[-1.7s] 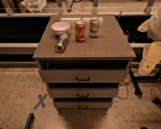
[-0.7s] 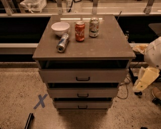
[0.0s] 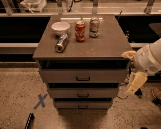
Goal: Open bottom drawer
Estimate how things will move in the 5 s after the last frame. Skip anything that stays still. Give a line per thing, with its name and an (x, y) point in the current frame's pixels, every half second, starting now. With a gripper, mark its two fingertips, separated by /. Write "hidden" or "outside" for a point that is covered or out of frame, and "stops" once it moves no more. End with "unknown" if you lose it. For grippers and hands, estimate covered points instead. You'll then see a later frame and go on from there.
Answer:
robot gripper: (122, 55)/(129, 93) (109, 72)/(116, 110) (103, 81)/(109, 116) (100, 84)/(105, 117) (99, 92)/(105, 123) (99, 99)/(105, 128) (98, 100)/(104, 128) (99, 102)/(104, 128) (103, 105)/(107, 128) (104, 106)/(109, 128) (101, 105)/(105, 128)

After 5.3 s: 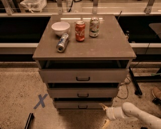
robot gripper: (99, 104)/(103, 128) (99, 102)/(101, 125) (99, 100)/(100, 122) (99, 99)/(100, 119) (99, 100)/(99, 117) (98, 101)/(98, 115) (97, 104)/(97, 115) (98, 102)/(98, 118) (99, 100)/(100, 121) (98, 101)/(99, 120) (97, 105)/(98, 118)

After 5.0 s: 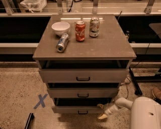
grey bottom drawer: (83, 106) (83, 109) (83, 112) stops
robot gripper: (97, 105)/(98, 118) (98, 112)/(99, 120) (99, 111)/(102, 125) (98, 106)/(103, 126) (97, 106)/(100, 121) (96, 107)/(98, 116) (97, 112)/(98, 113) (95, 115)/(96, 116) (95, 115)/(96, 116) (95, 116)/(95, 117) (94, 117)/(95, 118)

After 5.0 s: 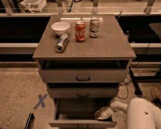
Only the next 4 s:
grey bottom drawer: (83, 113) (83, 114) (83, 116) (83, 118) stops
robot gripper: (94, 117)/(95, 118) (94, 119)/(95, 121) (95, 123)/(95, 125) (95, 127)/(96, 128) (95, 127)/(96, 128) (96, 122)/(97, 123) (97, 119)/(98, 121) (96, 118)/(98, 123) (95, 114)/(99, 128)

